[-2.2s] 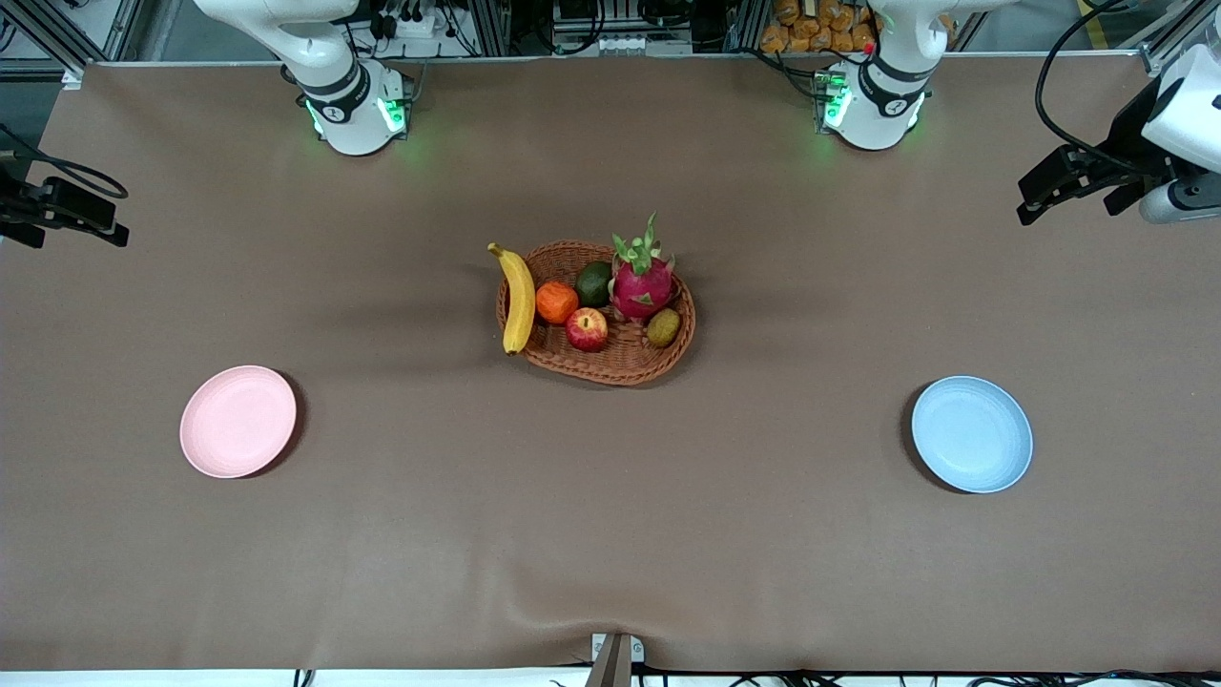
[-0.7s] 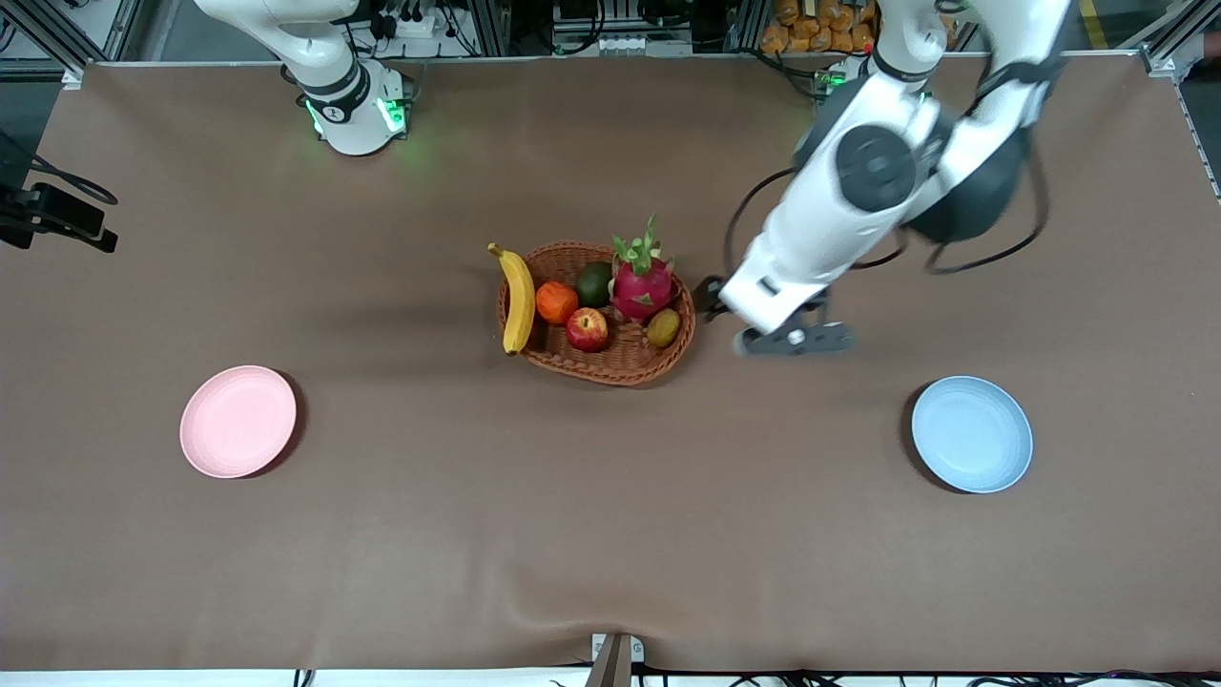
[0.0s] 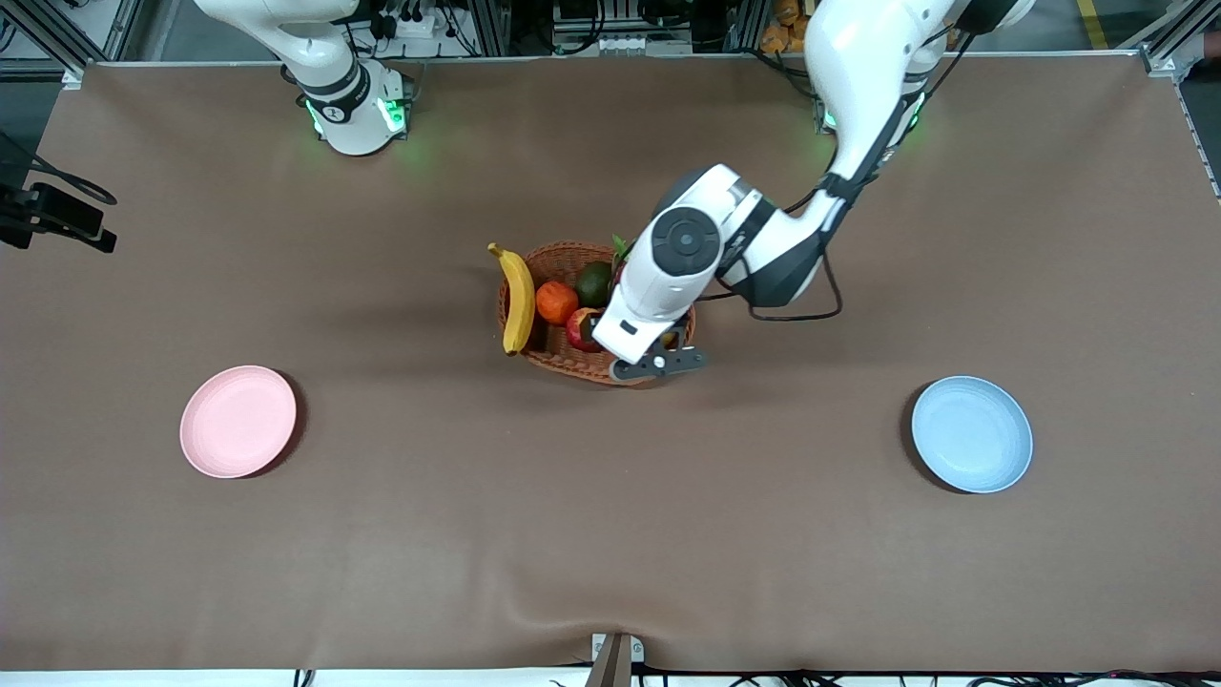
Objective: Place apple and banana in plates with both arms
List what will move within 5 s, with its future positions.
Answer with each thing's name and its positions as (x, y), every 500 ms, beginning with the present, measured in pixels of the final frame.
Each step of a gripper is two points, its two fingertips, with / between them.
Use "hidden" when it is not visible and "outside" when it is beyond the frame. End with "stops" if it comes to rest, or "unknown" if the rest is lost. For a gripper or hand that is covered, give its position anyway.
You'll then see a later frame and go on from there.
red apple: (588, 330) hidden hidden hidden hidden hidden hidden (769, 357) (839, 372) (902, 383) (917, 380)
robot's left gripper: (598, 339)/(652, 331) (575, 332)/(627, 323) (566, 334)/(614, 321) (563, 335)/(610, 322) (568, 335)/(604, 324) (569, 342)/(606, 332) (614, 343)/(656, 327) (718, 355)/(765, 339) (823, 375)/(873, 365) (881, 385)/(931, 377) (895, 384)/(944, 377)
robot's right gripper: (36, 243)/(114, 246) (35, 243)/(113, 246) (34, 243)/(112, 246) (34, 243)/(112, 246) (34, 243)/(113, 246) (35, 243)/(113, 246) (38, 244)/(116, 246) (126, 270)/(201, 265) (247, 337)/(314, 325) (350, 365)/(411, 346) (458, 362)/(514, 360)

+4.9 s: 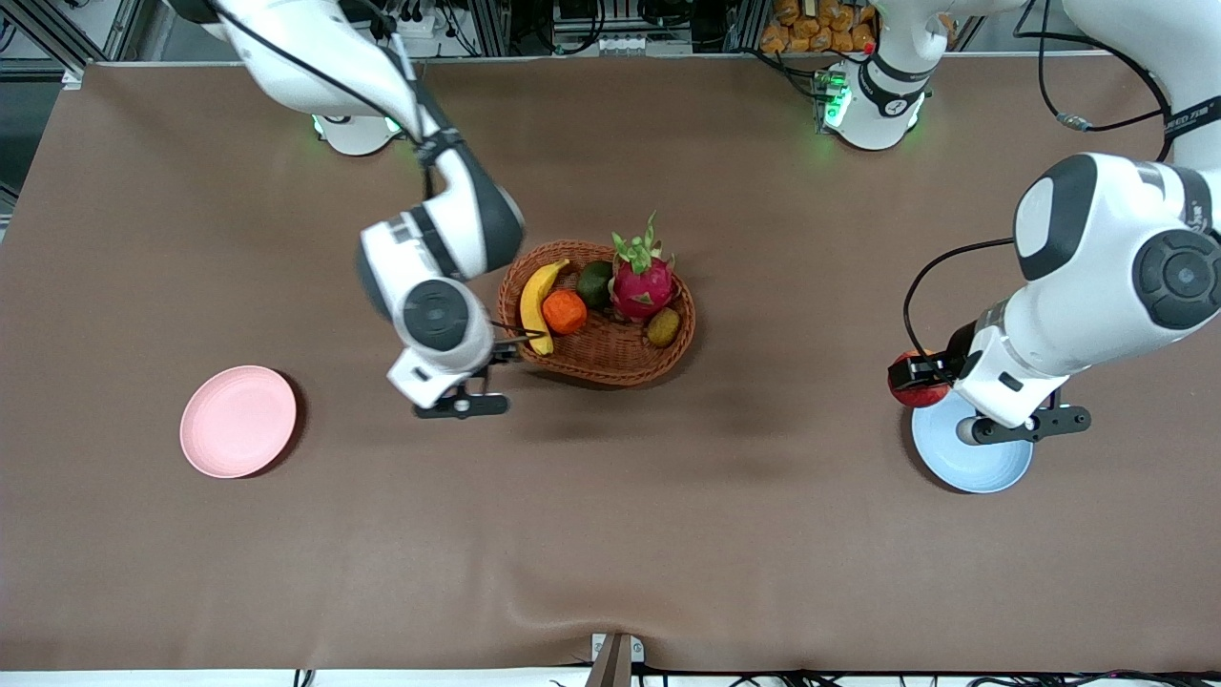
red apple: (920, 380) (926, 394) (957, 411) (973, 418) stops
yellow banana: (536, 307) hidden hidden hidden hidden hidden hidden hidden (370, 319) (249, 365) (229, 380)
robot's left gripper: (897, 384)/(946, 377) (894, 406)/(937, 398) (943, 414)/(985, 412) (960, 423)/(1001, 426) (959, 426)/(1000, 431) (981, 426)/(1039, 435) (1019, 358)/(1089, 356) (1059, 294)/(1138, 285) (1059, 284)/(1140, 276) (1065, 250)/(1148, 240) (1064, 237)/(1147, 228)
robot's right gripper: (443, 361)/(499, 357) (498, 362)/(552, 361) (519, 341)/(569, 339) (521, 340)/(561, 339) (525, 341)/(552, 341) (530, 341)/(551, 341) (513, 336)/(536, 334) (481, 343)/(505, 341) (349, 369)/(377, 365) (248, 385)/(277, 379) (213, 423)/(240, 412)

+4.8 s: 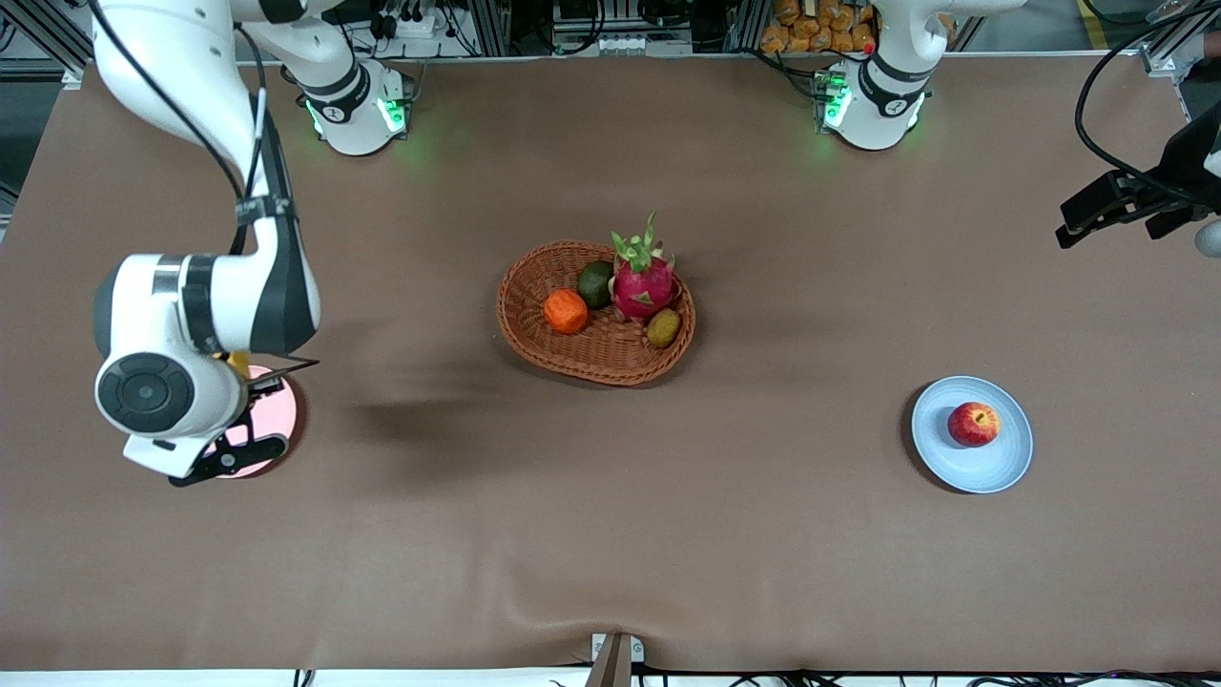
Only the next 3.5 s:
yellow banana: (229, 380) hidden (213, 424) stops
robot's right gripper: (226, 401)/(255, 393) (200, 443)/(226, 431) (215, 450)/(239, 438) (206, 464)/(253, 445) (200, 468)/(260, 448) (115, 414)/(185, 395) (91, 335)/(159, 323) (95, 272)/(166, 269)

